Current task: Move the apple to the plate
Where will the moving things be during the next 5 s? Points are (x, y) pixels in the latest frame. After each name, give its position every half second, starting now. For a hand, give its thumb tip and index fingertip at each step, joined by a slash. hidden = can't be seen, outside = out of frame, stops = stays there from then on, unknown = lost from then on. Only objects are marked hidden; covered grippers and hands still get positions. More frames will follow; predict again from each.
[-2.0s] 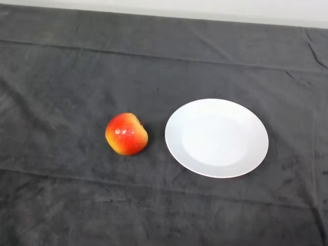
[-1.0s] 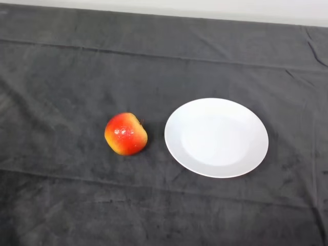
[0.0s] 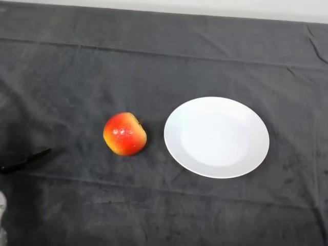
red and yellow apple: (126, 134) (126, 134) (125, 131) (124, 125) (126, 126) (133, 118) (139, 79) (170, 78) (193, 102) (214, 114) (218, 137)
black robot hand: (51, 149)/(0, 81) (95, 157)/(7, 83) (122, 150)/(52, 70) (145, 153)/(84, 67) (156, 151)/(129, 87) (158, 134)/(149, 91) (163, 98)/(154, 50) (194, 100)/(189, 48) (216, 125)/(216, 75) (235, 138)/(239, 89) (237, 163)/(245, 115)

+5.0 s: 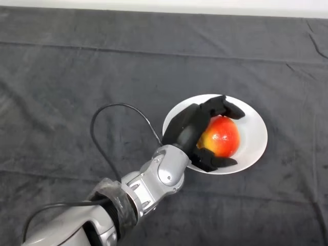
red and yellow apple: (218, 137) (208, 132) (185, 112) (208, 129) (209, 135) (197, 114) (188, 126) (207, 129) (189, 126) (196, 124) (196, 129)
black robot hand: (237, 163)/(245, 115) (232, 166)/(225, 66) (191, 112)/(151, 0) (102, 105)/(6, 5) (8, 111)/(0, 26) outside outside outside outside outside outside

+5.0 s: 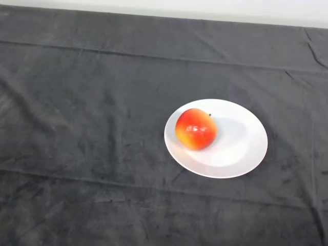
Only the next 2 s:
red and yellow apple: (196, 129) (195, 123) (202, 130) (200, 127) (196, 121)

